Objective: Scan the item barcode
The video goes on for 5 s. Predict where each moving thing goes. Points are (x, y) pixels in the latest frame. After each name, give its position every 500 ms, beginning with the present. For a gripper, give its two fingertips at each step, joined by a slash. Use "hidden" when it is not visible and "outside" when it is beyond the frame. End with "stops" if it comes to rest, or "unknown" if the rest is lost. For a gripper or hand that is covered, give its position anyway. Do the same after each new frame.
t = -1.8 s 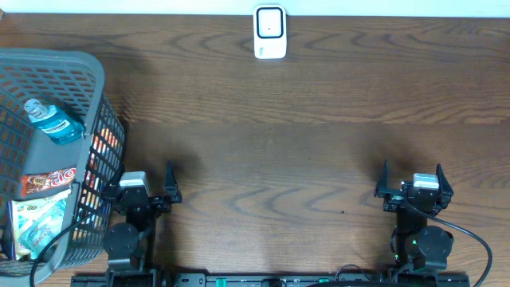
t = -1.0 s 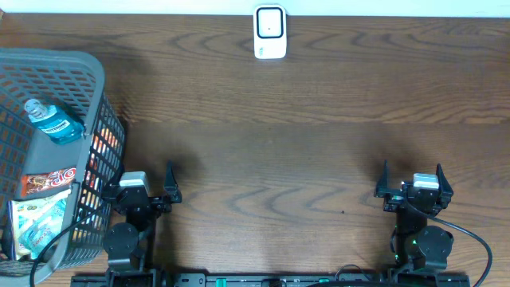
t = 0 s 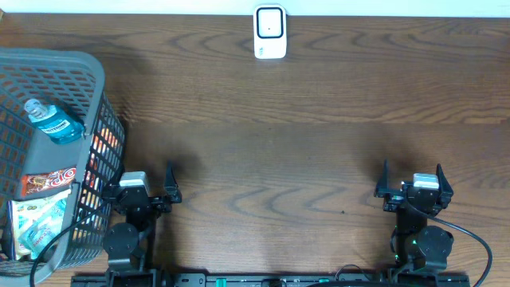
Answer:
left gripper: (120, 164)/(169, 162) (120, 164)/(169, 162) (120, 164)/(169, 162) (121, 164)/(169, 161) (129, 160)/(171, 158) (137, 157)/(173, 155) (136, 130)/(175, 126) (133, 98)/(177, 91) (112, 83)/(158, 78) (80, 81)/(125, 78) (0, 143)/(30, 142)

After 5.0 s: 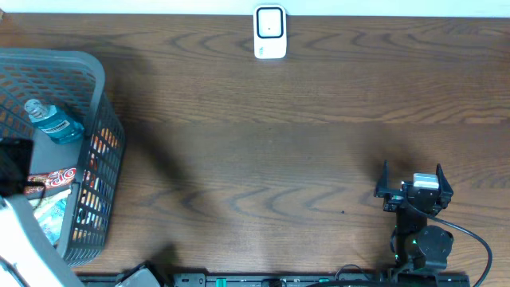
small teal wipes packet: (44, 227) (44, 227) (44, 227) (45, 223) (31, 148) (98, 100) (233, 108) (267, 141) (267, 152) stops
left gripper: (0, 143)/(30, 142) (0, 199)/(33, 209) (28, 215)/(54, 222) (38, 215)/(51, 220) (21, 145)/(34, 146) (90, 100)/(100, 102) (229, 109)/(239, 113) (261, 134)/(281, 136) (256, 131)/(288, 132) (227, 121)/(261, 121) (124, 114)/(162, 109)

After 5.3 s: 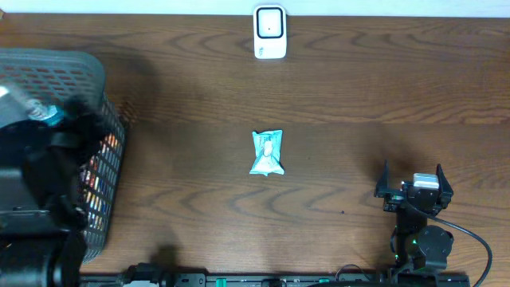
pale yellow snack bag with blue edges: (43, 221) (43, 221) (43, 221) (43, 221) (46, 208) (45, 175) (34, 144) (103, 103) (193, 98) (239, 112) (251, 118)
left gripper: (40, 108)/(81, 99) (0, 148)/(29, 148) (12, 186)/(47, 189) (23, 212)/(58, 217) (39, 207)/(63, 211) (52, 180)/(65, 181) (42, 146)/(53, 145) (117, 119)/(127, 121) (201, 117)/(211, 121) (237, 124)/(249, 127) (250, 130)/(262, 133)

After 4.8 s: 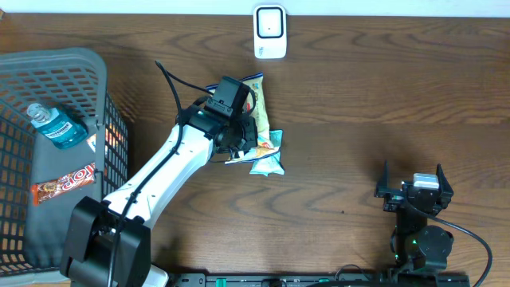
pale yellow snack bag with blue edges: (241, 119) (265, 116) (235, 129) (225, 139) stops
left gripper: (241, 130)/(254, 133) (262, 129)/(275, 132) (240, 137)/(253, 141) (230, 140)/(246, 144) (209, 126)/(240, 129) (156, 117)/(190, 113) (78, 109)/(117, 101) (30, 109)/(70, 104) (37, 126)/(69, 135) (59, 153)/(76, 174) (70, 170)/(79, 188)

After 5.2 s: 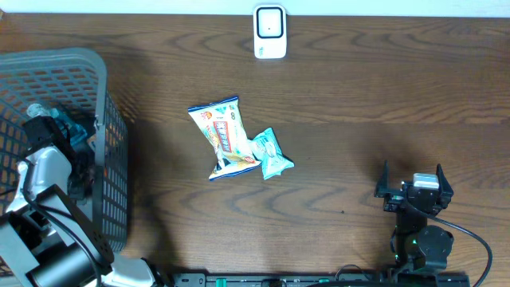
small teal wipes packet: (271, 153) (271, 153) (271, 153) (271, 153) (271, 153) (271, 153) (270, 153) (269, 154) (266, 155) (257, 154) (255, 154)
red candy bar: (65, 183) (78, 189) (45, 148) (127, 104) (253, 116) (284, 126) (288, 134) (292, 143) stops
left gripper: (72, 174)/(78, 187) (76, 182)/(81, 195) (38, 143)/(49, 144) (132, 110)/(141, 108) (243, 116)/(254, 119) (276, 131)/(287, 132) (280, 137)/(291, 138) (284, 144)/(296, 145) (284, 145)/(296, 146) (277, 141)/(302, 144) (268, 137)/(297, 140)

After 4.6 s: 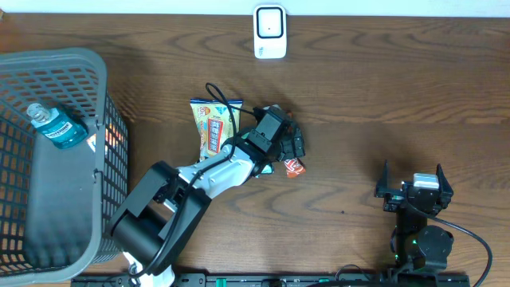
left gripper: (276, 140)/(303, 143) (266, 136)/(295, 139) (257, 132)/(287, 134) (218, 124)/(252, 124) (137, 109)/(173, 106) (65, 100)/(104, 105) (35, 109)/(68, 111) (42, 126)/(67, 99) (48, 132)/(76, 100) (49, 130)/(73, 103) (50, 128)/(70, 106)

